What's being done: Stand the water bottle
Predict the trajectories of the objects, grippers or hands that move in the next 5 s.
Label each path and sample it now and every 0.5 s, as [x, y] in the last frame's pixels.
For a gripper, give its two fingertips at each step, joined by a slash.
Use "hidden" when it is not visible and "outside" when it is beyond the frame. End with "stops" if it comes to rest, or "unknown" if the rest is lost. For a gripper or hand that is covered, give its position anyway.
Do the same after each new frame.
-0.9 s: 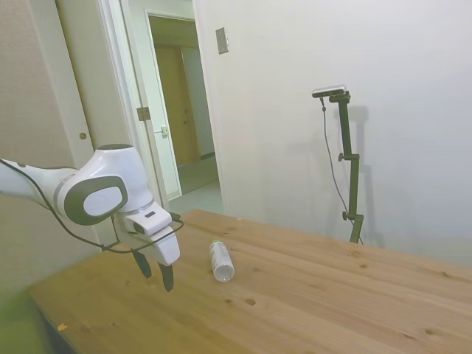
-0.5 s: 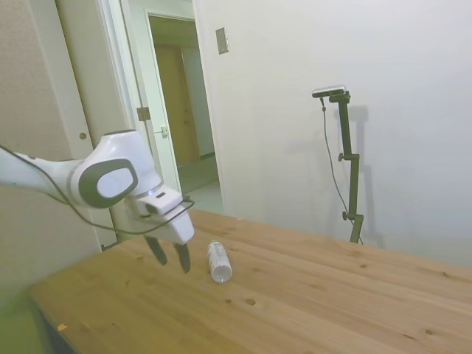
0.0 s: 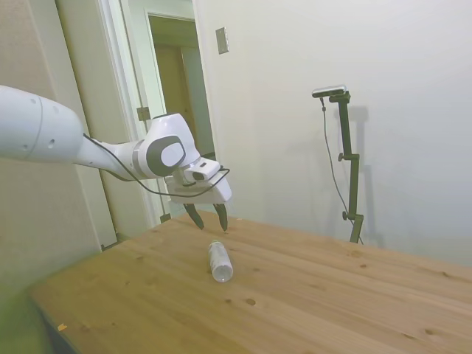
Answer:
white water bottle with green cap: [221, 261] [221, 261] [221, 261] [220, 262] [218, 262] [213, 263] [206, 266] [218, 254] [237, 235] [243, 223] [248, 214]
robot gripper: [202, 229]/[225, 230] [206, 224]/[228, 225] [204, 235]/[226, 235] [202, 245]/[225, 245] [204, 249]/[226, 250] [208, 249]/[223, 251] [213, 249]/[223, 250] [228, 233]/[236, 235] [240, 209]/[246, 208] [243, 198]/[248, 197] [245, 189]/[249, 188]

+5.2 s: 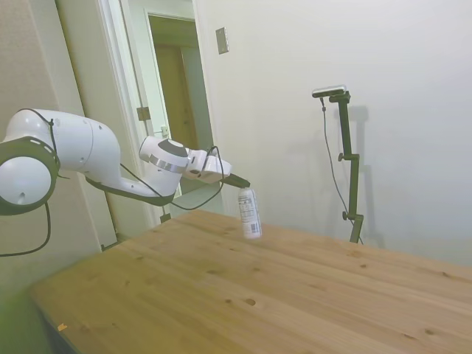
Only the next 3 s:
white water bottle with green cap: [249, 211] [250, 215] [250, 218] stops
robot gripper: [246, 186]/[249, 184] [246, 190]/[250, 190] [247, 193]/[250, 195] [247, 196]/[250, 198] [246, 195]/[252, 199] [237, 187]/[246, 191] [215, 191]/[228, 193]

